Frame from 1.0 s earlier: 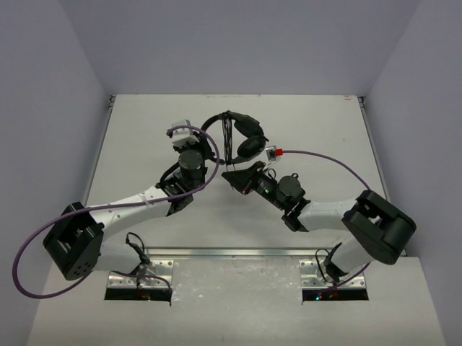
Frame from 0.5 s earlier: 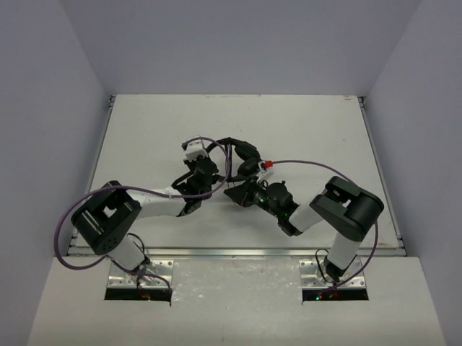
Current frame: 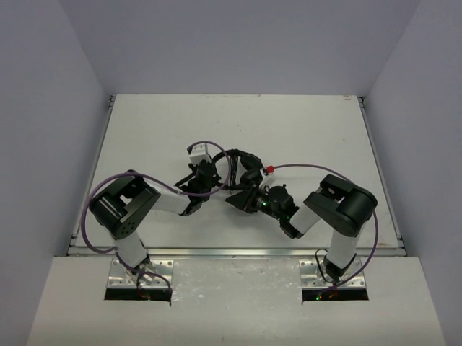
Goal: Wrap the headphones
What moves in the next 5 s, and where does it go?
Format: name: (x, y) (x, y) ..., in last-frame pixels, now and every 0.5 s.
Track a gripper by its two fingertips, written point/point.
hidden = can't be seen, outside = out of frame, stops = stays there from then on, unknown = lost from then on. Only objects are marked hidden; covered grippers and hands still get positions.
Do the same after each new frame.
black wired headphones: (238, 169) (239, 170) (241, 164) (246, 157) (251, 156) (249, 159) (248, 163) stops
robot's left gripper: (211, 164)/(212, 163) (211, 166)/(212, 166) (213, 159)/(214, 159) (221, 153)/(222, 153) (238, 142)/(239, 142) (246, 140)/(246, 141) (247, 145)/(247, 146) (246, 137)/(246, 148) (249, 125)/(251, 141) (188, 105)/(214, 110) (120, 157)/(148, 144)
robot's right gripper: (227, 199)/(229, 200) (224, 205)/(229, 209) (241, 196)/(250, 194) (252, 198)/(267, 192) (257, 200)/(272, 191) (261, 203)/(275, 192) (260, 206)/(273, 195) (260, 207)/(273, 196) (261, 208)/(274, 195) (281, 179)/(308, 172) (308, 180)/(338, 176)

